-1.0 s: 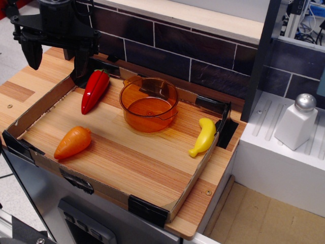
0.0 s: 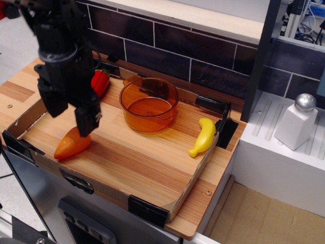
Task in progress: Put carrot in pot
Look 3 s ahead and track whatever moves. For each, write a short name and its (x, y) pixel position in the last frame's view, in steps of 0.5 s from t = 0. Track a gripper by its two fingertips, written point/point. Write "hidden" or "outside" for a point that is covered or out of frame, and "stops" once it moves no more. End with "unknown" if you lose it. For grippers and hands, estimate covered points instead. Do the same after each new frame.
orange toy carrot: (74, 142) (74, 142) (74, 141) (92, 120) (122, 78) (146, 98) (159, 101)
black robot gripper: (54, 117)/(85, 136) (56, 135)/(80, 155) (63, 144)/(82, 162) (79, 124)/(102, 139) (109, 84)/(136, 95) (130, 85)/(161, 97) (134, 84)/(169, 97)

